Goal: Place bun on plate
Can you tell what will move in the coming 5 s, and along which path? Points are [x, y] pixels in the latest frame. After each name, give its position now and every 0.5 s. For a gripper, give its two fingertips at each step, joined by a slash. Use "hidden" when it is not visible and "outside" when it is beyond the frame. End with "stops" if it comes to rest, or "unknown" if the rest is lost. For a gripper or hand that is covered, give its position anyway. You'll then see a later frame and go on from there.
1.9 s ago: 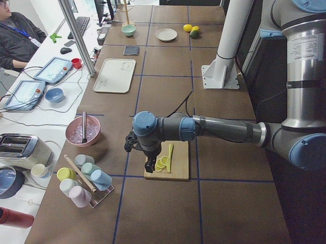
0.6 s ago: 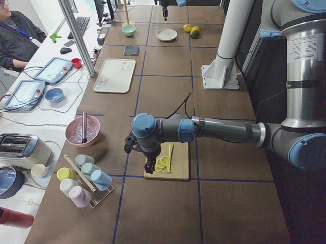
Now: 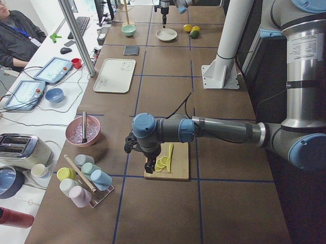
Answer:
cream round plate: [166, 35] [166, 35] [166, 35] [163, 37] [156, 41] [157, 51] [158, 64] [160, 72] stops
robot's right gripper: [166, 29]/[165, 25] [167, 32]/[166, 28] [167, 32]/[167, 31] [166, 32]/[166, 32] [159, 36]/[159, 36] [156, 49]/[156, 49] [160, 61]/[160, 61] [164, 67]/[164, 67] [162, 66]/[163, 64] [152, 50]/[154, 45] [150, 27]/[149, 22]

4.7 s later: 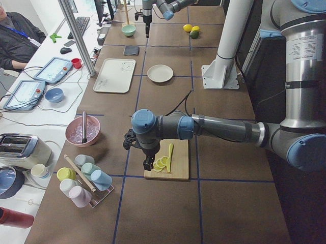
small white bun: hidden hidden hidden [167, 129] [167, 129] [167, 129] [167, 129] [165, 121] [164, 111] [164, 93] [163, 75]
robot's left gripper: [152, 168]/[157, 150] [148, 165]/[155, 148] [136, 159]/[145, 144] [138, 144]/[146, 130] [151, 138]/[154, 124] [161, 135]/[163, 123] [166, 135]/[168, 124] [168, 131]/[168, 129] [165, 115]/[166, 113] [161, 91]/[161, 90] [164, 77]/[163, 76]
robot's right gripper: [149, 40]/[150, 35] [153, 17]/[152, 13] [162, 5]/[160, 1] stops

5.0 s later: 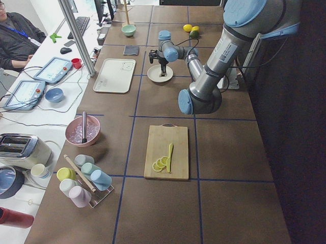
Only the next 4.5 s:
robot's left gripper: [164, 77]/[164, 76] [166, 76]/[166, 73] [166, 77]/[166, 70] [162, 79]/[163, 71] [152, 97]/[157, 88] [143, 131]/[150, 119] [143, 164]/[149, 147] [143, 172]/[148, 154] [143, 173]/[148, 155] [144, 175]/[149, 156]

